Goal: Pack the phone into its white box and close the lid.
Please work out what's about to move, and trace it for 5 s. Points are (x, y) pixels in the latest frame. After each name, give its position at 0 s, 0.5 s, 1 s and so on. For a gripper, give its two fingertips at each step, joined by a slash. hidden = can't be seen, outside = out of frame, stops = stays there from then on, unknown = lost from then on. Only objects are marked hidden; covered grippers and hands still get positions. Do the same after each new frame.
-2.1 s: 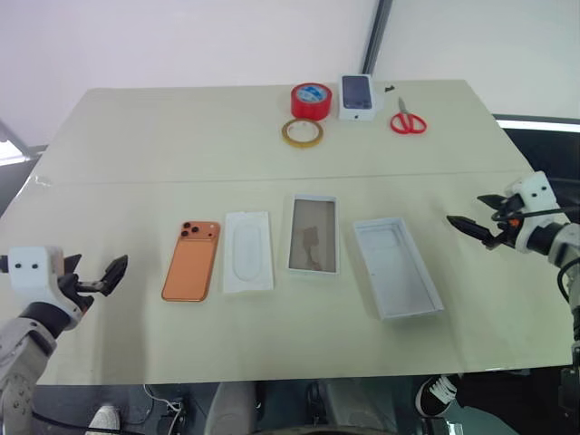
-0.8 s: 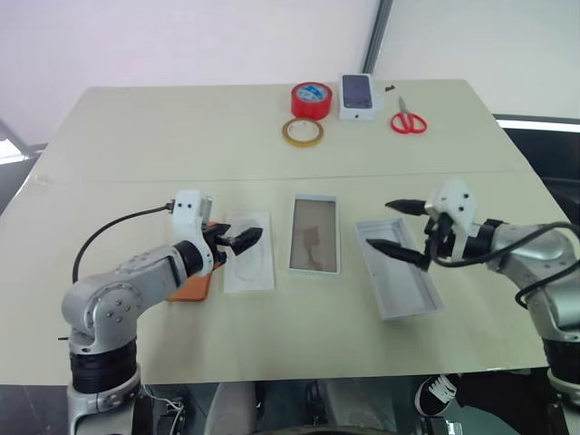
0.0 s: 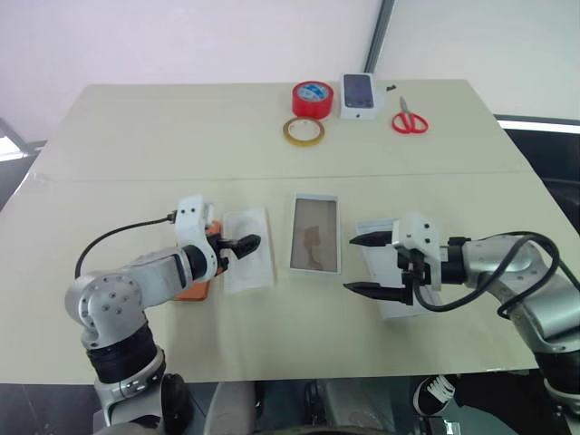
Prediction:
white insert tray: (247, 249) (250, 250) (249, 251) (245, 242) (239, 230) (239, 217) (238, 212) (237, 207) (267, 219) (292, 235) (292, 235)
white box base with brown interior: (314, 236) (314, 236) (314, 236) (314, 236) (314, 236) (309, 236) (301, 236) (292, 236) stops
left gripper: (260, 237)/(232, 242) (248, 236)/(220, 245) (261, 249)/(237, 252) (246, 242)/(230, 245) (227, 234)/(222, 236) (223, 223)/(221, 225) (222, 217)/(220, 220) (221, 212)/(219, 215) (251, 217)/(249, 220) (278, 224)/(275, 227) (256, 235)/(233, 231)
right gripper: (343, 285)/(349, 241) (340, 285)/(345, 242) (339, 284)/(344, 239) (331, 289)/(334, 244) (321, 296)/(322, 251) (307, 291)/(308, 251) (298, 284)/(299, 250) (288, 276)/(290, 248) (309, 265)/(312, 230) (324, 257)/(328, 224) (307, 239)/(307, 218)

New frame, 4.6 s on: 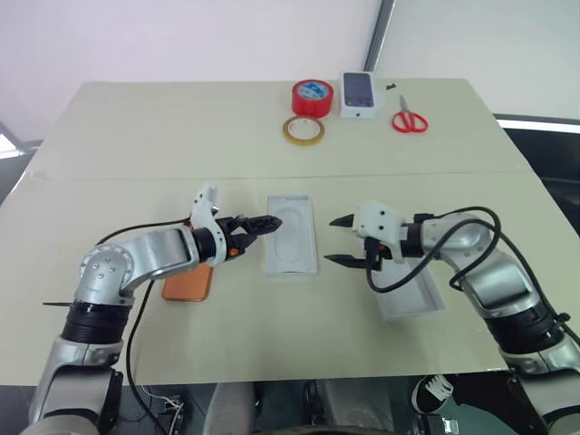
orange phone: (191, 261) (191, 261) (191, 261) (191, 261) (191, 261) (195, 260) (201, 260) (199, 262) (202, 257) (215, 227) (228, 197)
left gripper: (282, 221)/(264, 234) (250, 239)/(225, 230) (230, 255)/(202, 234) (228, 270)/(201, 247) (190, 244)/(166, 242) (194, 252)/(181, 257) (210, 254)/(196, 259) (208, 259)/(198, 264) (210, 256)/(204, 261) (218, 228)/(213, 233) (227, 201)/(223, 205)
right gripper: (324, 256)/(328, 224) (303, 234)/(302, 217) (290, 223)/(286, 214) (287, 227)/(284, 218) (255, 230)/(254, 224) (232, 255)/(232, 250) (223, 258)/(223, 253) (224, 259)/(224, 254) (231, 254)/(231, 250) (261, 228)/(262, 224) (292, 203)/(293, 199)

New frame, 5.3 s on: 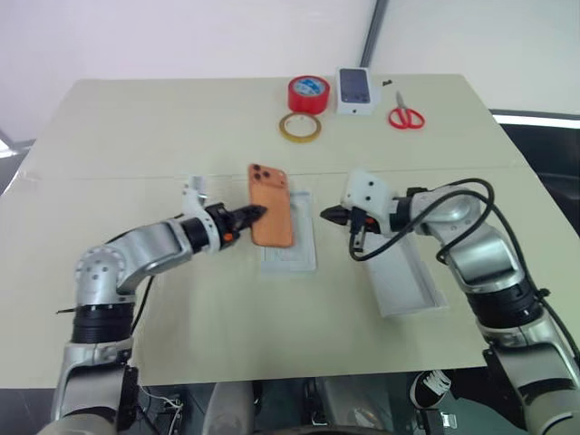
orange phone: (270, 206) (282, 225) (285, 228) (291, 230) (291, 230) (311, 238) (331, 245) (356, 253) (366, 254) stops
white box base with brown interior: (292, 236) (292, 236) (292, 236) (292, 236) (292, 236) (312, 241) (331, 247) (356, 254) (366, 256) stops
white box lid with orange phone picture: (398, 268) (398, 268) (398, 268) (398, 268) (398, 268) (406, 269) (413, 271) (433, 272) (441, 273) stops
left gripper: (267, 208)/(264, 212) (281, 223)/(274, 229) (293, 217)/(269, 232) (303, 217)/(297, 223) (228, 200)/(215, 194) (265, 222)/(257, 220) (302, 243)/(299, 246) (329, 254)/(327, 258) (339, 257)/(337, 260) stops
right gripper: (320, 216)/(321, 212) (333, 210)/(333, 207) (333, 209)/(333, 207) (331, 211)/(332, 208) (340, 218)/(341, 215) (351, 234)/(351, 230) (362, 251)/(362, 246) (384, 259)/(384, 254) (393, 259)/(393, 255) (392, 256)/(392, 252) (398, 256)/(400, 247)

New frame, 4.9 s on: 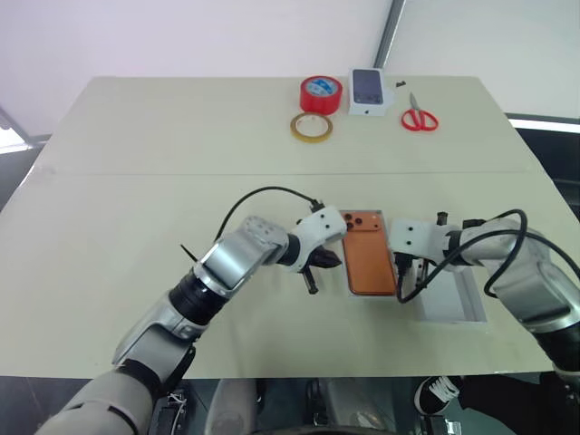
white box lid with orange phone picture: (444, 273) (444, 273) (444, 273) (447, 271) (450, 246) (335, 208) (309, 240) (339, 245) (352, 247) (355, 248) (360, 244)
left gripper: (342, 261)/(340, 264) (327, 234)/(325, 237) (333, 257)/(332, 261) (338, 263)/(336, 266) (339, 247)/(337, 250) (282, 172)/(280, 176) (281, 242)/(280, 246) (328, 252)/(327, 255) (310, 235)/(308, 239) (305, 241)/(304, 244) (333, 251)/(331, 254)
right gripper: (395, 256)/(395, 251) (407, 257)/(420, 232) (403, 257)/(416, 254) (402, 264)/(418, 258) (413, 239)/(420, 238) (318, 192)/(324, 190) (298, 216)/(304, 217) (348, 208)/(355, 211) (378, 218)/(381, 217) (384, 235)/(385, 230) (385, 243)/(386, 238)

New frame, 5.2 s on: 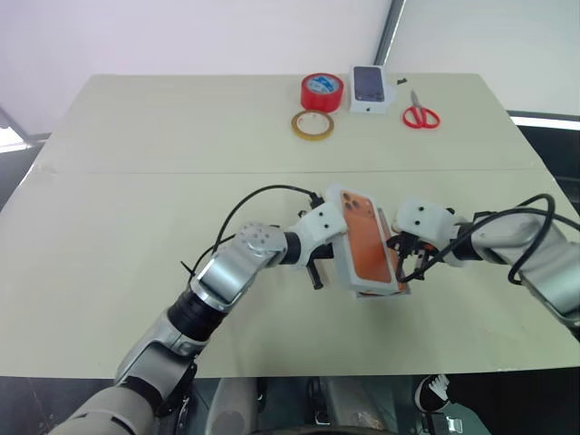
white box lid with orange phone picture: (362, 241) (364, 249) (367, 249) (372, 247) (377, 247) (380, 248) (382, 248) (382, 249) (382, 251) (382, 252) (377, 252)
left gripper: (343, 249)/(341, 253) (333, 255)/(331, 259) (334, 253)/(332, 257) (340, 249)/(338, 253) (344, 247)/(342, 251) (347, 245)/(345, 249) (350, 243)/(348, 247) (352, 225)/(351, 229) (356, 204)/(354, 207) (365, 228)/(363, 231) (293, 166)/(291, 170)
right gripper: (386, 245)/(387, 240) (390, 246)/(391, 242) (393, 243)/(394, 240) (397, 238)/(398, 235) (402, 241)/(403, 237) (405, 243)/(406, 240) (409, 246)/(410, 242) (411, 251)/(411, 248) (413, 257)/(414, 253) (405, 276)/(406, 272) (404, 227)/(405, 224)

